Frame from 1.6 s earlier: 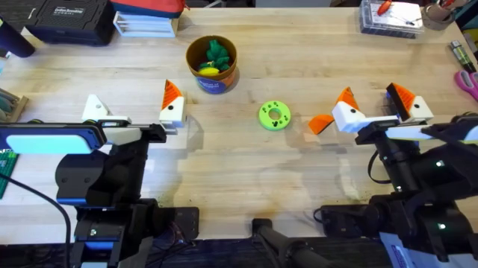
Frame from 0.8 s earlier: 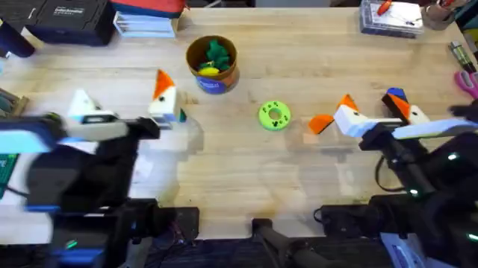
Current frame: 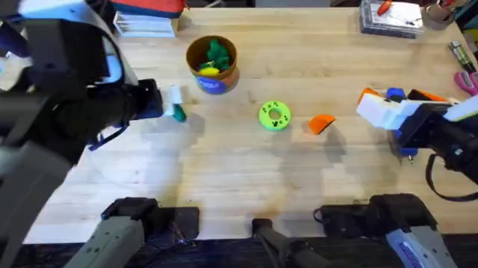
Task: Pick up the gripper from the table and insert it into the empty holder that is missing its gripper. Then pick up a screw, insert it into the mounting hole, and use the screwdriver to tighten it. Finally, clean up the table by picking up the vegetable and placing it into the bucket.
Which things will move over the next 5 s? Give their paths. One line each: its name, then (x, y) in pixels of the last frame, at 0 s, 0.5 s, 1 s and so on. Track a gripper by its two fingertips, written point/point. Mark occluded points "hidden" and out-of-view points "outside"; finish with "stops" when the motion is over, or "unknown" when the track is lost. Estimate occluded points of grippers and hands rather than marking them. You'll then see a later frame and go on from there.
left gripper: (112, 93)/(173, 89) (120, 71)/(194, 79) (128, 48)/(214, 69) (134, 47)/(225, 70) (142, 75)/(224, 92) (168, 95)/(235, 113) (173, 96)/(237, 118) (196, 104)/(252, 143) (214, 113)/(263, 165) (220, 118)/(265, 176) (220, 118)/(265, 176)
right gripper: (364, 89)/(411, 91) (359, 107)/(405, 110) (353, 126)/(399, 130) (350, 138)/(396, 141) (350, 138)/(396, 141) (350, 138)/(396, 141) (350, 138)/(396, 141) (350, 138)/(396, 141) (354, 123)/(400, 125) (356, 103)/(400, 102) (339, 114)/(377, 109)

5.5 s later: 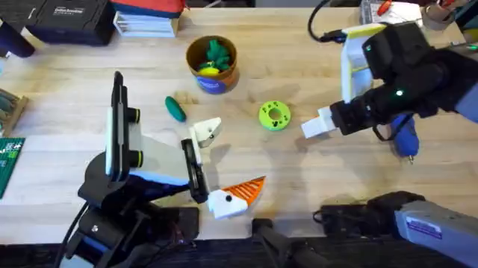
orange gripper finger: hidden (321, 124) (321, 125) (328, 97) (267, 110) (238, 122) (233, 125) (236, 131) (230, 131) (223, 127) (219, 124)
left gripper: (220, 118)/(265, 176) (220, 118)/(265, 176) (220, 118)/(265, 176) (220, 118)/(265, 176) (220, 118)/(265, 176) (218, 116)/(264, 171) (217, 116)/(264, 169) (219, 117)/(265, 173) (219, 117)/(264, 173) (212, 114)/(261, 162) (208, 112)/(259, 154)
right gripper: (315, 128)/(340, 121) (318, 127)/(335, 122) (320, 124)/(329, 127) (324, 95)/(329, 101) (263, 109)/(268, 117) (234, 121)/(239, 130) (230, 123)/(235, 132) (234, 128)/(239, 136) (229, 128)/(234, 137) (221, 125)/(226, 134) (216, 122)/(220, 132)

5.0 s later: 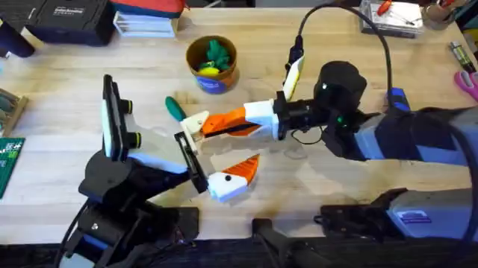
left gripper: (208, 112)/(259, 154) (212, 114)/(262, 161) (211, 112)/(261, 159) (211, 112)/(261, 159) (239, 123)/(262, 162) (247, 132)/(266, 176) stops
right gripper: (216, 122)/(220, 132) (211, 123)/(215, 132) (205, 121)/(211, 131) (205, 121)/(211, 131) (205, 118)/(213, 131) (203, 113)/(216, 131) (231, 77)/(244, 99) (262, 78)/(281, 95) (276, 116)/(293, 118) (270, 120)/(286, 120) (269, 122)/(283, 122)

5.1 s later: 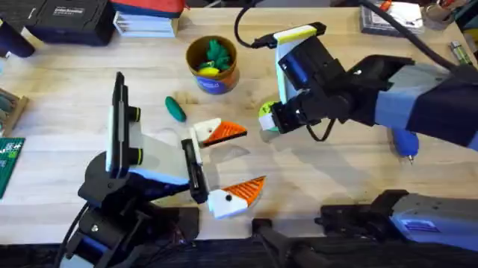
right gripper: (270, 123)/(282, 123) (271, 122)/(281, 123) (272, 122)/(279, 124) (272, 124)/(278, 126) (273, 125)/(278, 127) (274, 125)/(279, 126) (277, 122)/(281, 124) (275, 103)/(280, 105) (248, 93)/(252, 95) (215, 115)/(220, 117) (207, 127)/(212, 128)

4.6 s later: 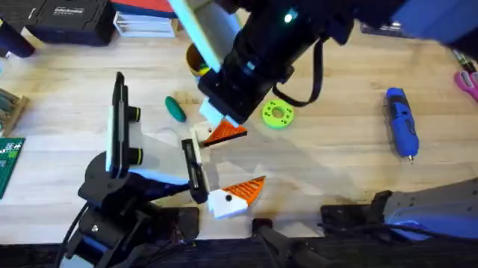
right gripper: (210, 123)/(214, 124) (207, 128)/(211, 130) (207, 129)/(211, 130) (207, 129)/(211, 131) (207, 130)/(211, 131) (207, 130)/(211, 132) (207, 131)/(211, 132) (207, 131)/(211, 133) (208, 133)/(212, 134) (208, 133)/(213, 135) (205, 134)/(216, 130)

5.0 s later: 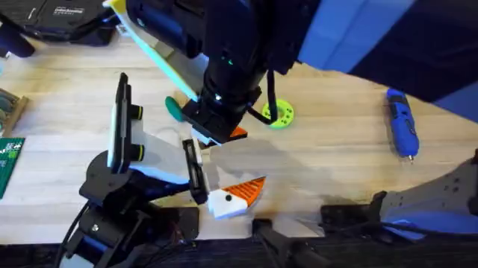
orange gripper finger: (224, 133) (224, 133) (224, 133) (224, 133) (230, 144) stops
small black screw: hidden hidden hidden (211, 130) (213, 143) stops
left gripper: (247, 134)/(266, 176) (247, 134)/(266, 177) (247, 134)/(266, 177) (247, 134)/(266, 177) (251, 143)/(256, 153) (251, 141)/(251, 143) stops
right gripper: (205, 134)/(216, 130) (237, 136)/(255, 126) (270, 139)/(293, 121) (303, 154)/(326, 125) (315, 181)/(329, 137) (322, 142)/(350, 115) (358, 115)/(396, 106) (382, 105)/(423, 104) (377, 109)/(416, 109) (381, 109)/(410, 112) (389, 104)/(415, 108)

